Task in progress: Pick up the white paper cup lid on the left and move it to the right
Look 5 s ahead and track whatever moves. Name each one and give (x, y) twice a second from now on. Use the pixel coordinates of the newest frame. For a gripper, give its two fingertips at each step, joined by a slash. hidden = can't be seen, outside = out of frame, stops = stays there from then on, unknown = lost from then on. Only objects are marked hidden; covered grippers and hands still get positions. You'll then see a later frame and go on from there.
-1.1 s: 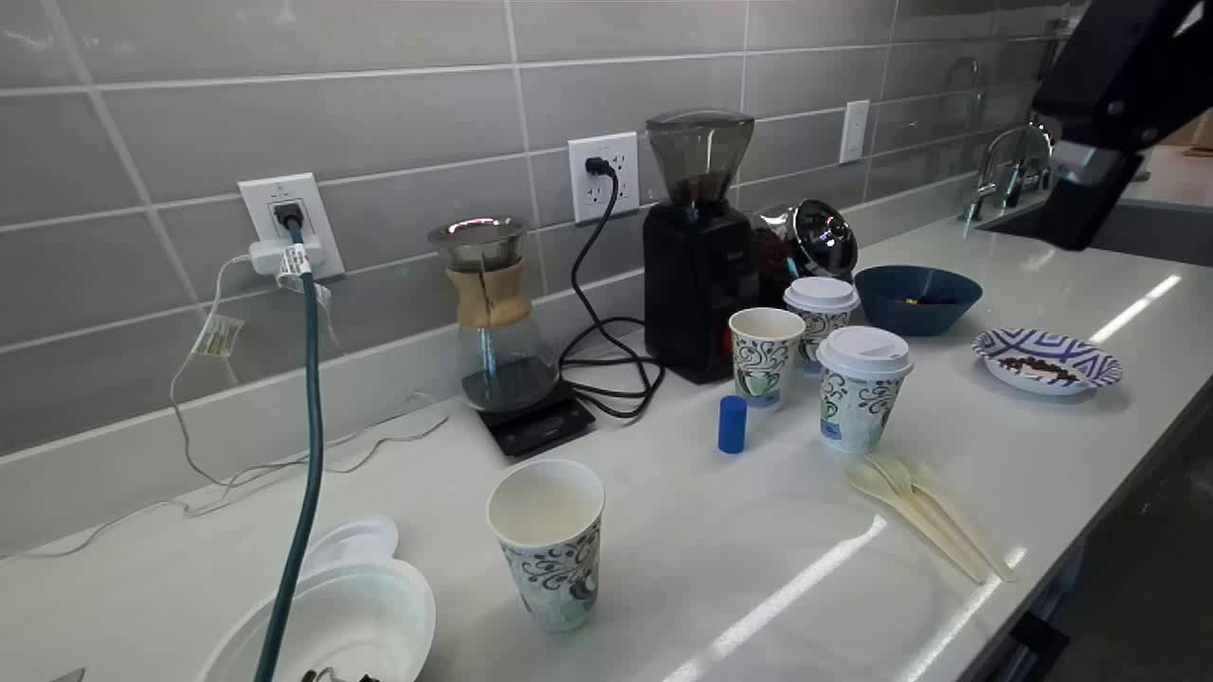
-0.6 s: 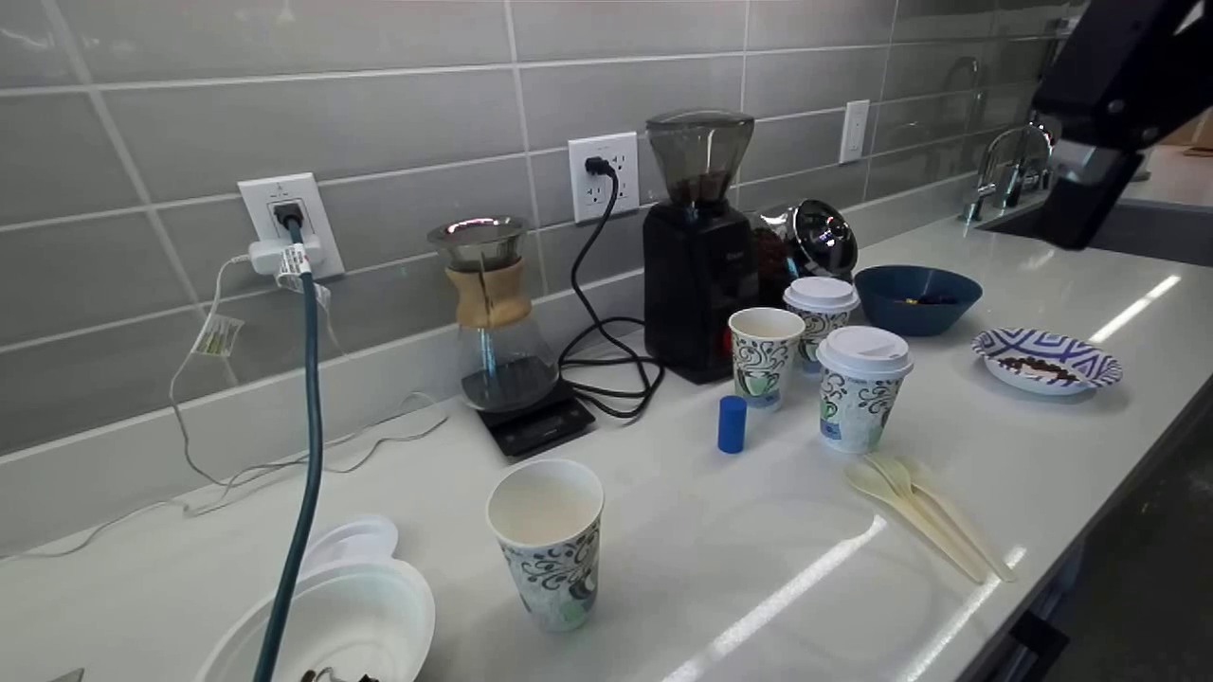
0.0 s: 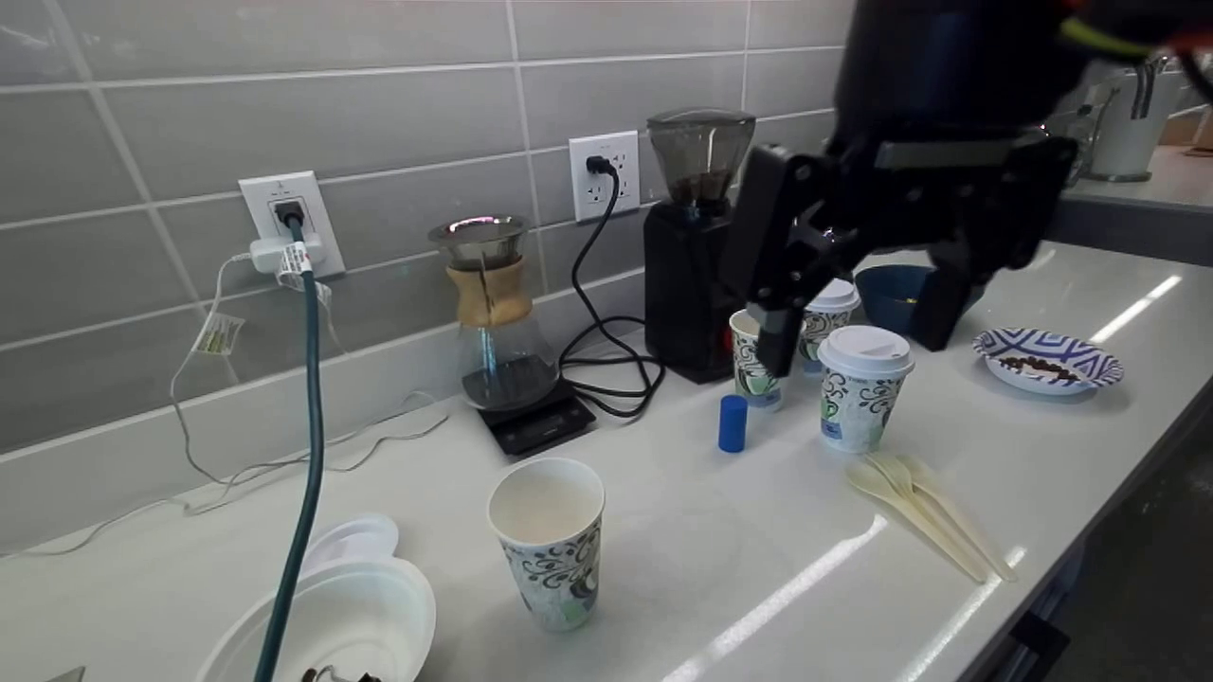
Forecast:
gripper: (926, 338)/(785, 361) (767, 327)/(663, 373) (715, 334)/(641, 400) (570, 381)/(483, 454) (534, 396)/(445, 451) (532, 391)/(442, 445) (500, 402)/(416, 453) (472, 453)/(396, 503) (449, 489)/(373, 540) (422, 512)/(364, 549) (402, 512)/(386, 522)

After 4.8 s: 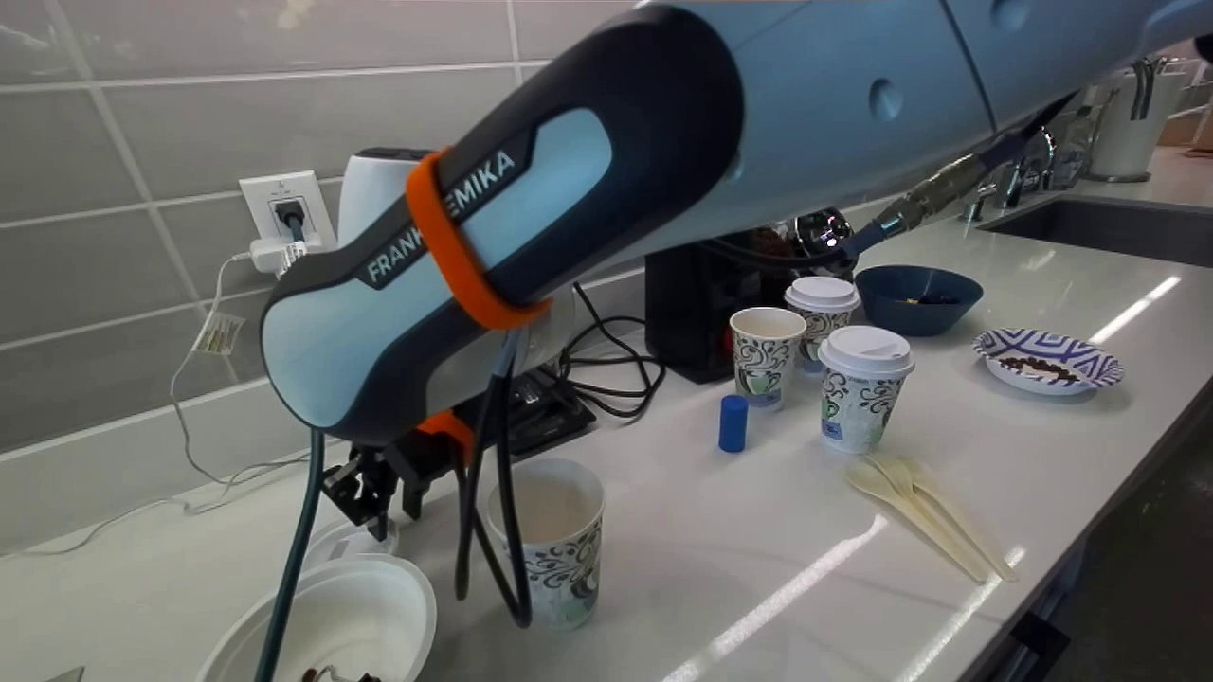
white paper cup lid: (349, 551) (354, 533) (406, 495) (488, 449) (579, 439) (674, 461) (733, 495) (742, 508) (741, 518) stops
gripper: (410, 512)/(378, 533) (393, 505)/(393, 506) (437, 463)/(436, 463) (531, 419)/(530, 419) (630, 413)/(630, 413) (733, 442)/(732, 442) (789, 488)/(788, 488) (799, 498)/(798, 498) (805, 506)/(768, 505) (797, 494)/(705, 501) (822, 429)/(719, 466)

